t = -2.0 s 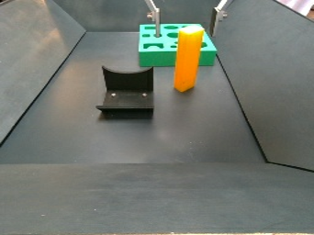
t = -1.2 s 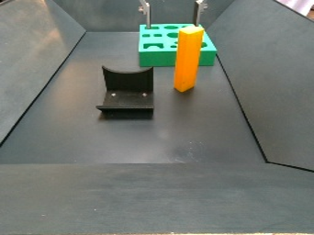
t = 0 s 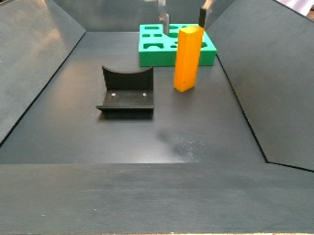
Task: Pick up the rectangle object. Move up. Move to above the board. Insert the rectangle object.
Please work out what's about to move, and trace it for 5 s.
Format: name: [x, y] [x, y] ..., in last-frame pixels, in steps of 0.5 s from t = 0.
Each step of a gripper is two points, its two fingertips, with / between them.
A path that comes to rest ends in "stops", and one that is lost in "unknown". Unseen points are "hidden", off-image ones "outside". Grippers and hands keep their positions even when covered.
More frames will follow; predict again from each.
orange rectangular block: [188, 59] [186, 59] [187, 60] [188, 58] [189, 43] [183, 23] [177, 8] [175, 2] hidden hidden [169, 1]
gripper: [168, 34]/[199, 28] [177, 47]/[190, 44] [177, 48]/[191, 45] [177, 46]/[191, 43] [179, 29]/[193, 26] outside outside outside outside outside outside

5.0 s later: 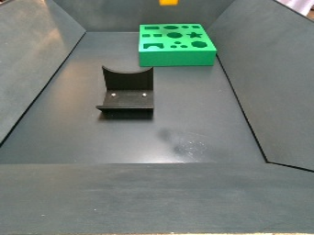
orange rectangular block: [169, 1] [157, 6] [155, 8] [155, 9] [155, 9] [155, 10] [156, 12] stops
gripper: outside outside outside outside outside outside [149, 6]/[159, 7] stops

